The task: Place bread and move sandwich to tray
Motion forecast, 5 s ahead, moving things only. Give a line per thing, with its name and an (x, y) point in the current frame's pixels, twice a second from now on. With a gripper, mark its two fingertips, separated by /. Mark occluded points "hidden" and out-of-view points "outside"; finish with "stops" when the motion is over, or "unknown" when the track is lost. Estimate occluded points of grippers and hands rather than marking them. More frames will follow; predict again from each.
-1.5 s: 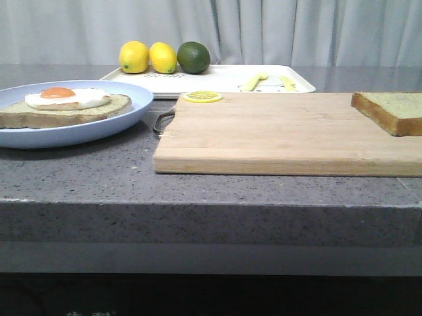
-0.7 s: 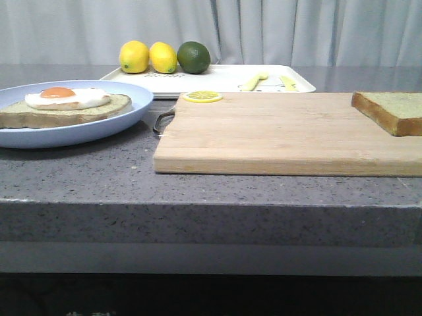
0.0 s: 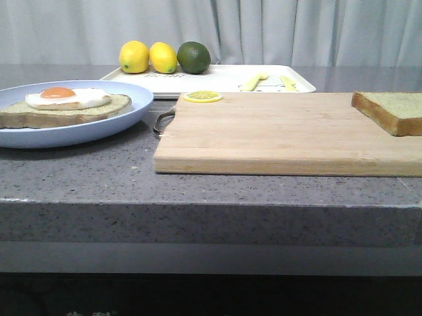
bread slice: (404, 113) (404, 113) (404, 113) (404, 113) (404, 113) (404, 113) (397, 101) (380, 72) (363, 43) hidden (50, 26)

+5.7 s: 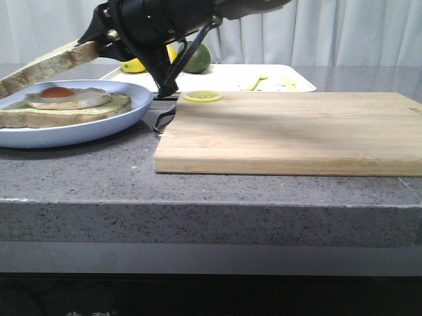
bread slice: (42, 70) (53, 77) (65, 84) (65, 84) (65, 84) (65, 84) (65, 84) (65, 84) (65, 84) hidden hidden
blue plate with egg toast: (61, 114) (61, 114) (61, 114) (61, 114) (61, 114) (61, 114) (61, 114) (61, 114) (70, 98) (92, 59) (115, 21)

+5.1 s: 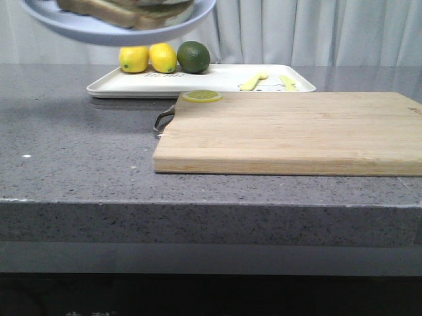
blue plate with egg toast: (119, 14) (148, 55) (160, 76) stops
left gripper: outside (112, 62)/(105, 73) (121, 55)/(100, 77) outside outside outside outside outside outside outside outside

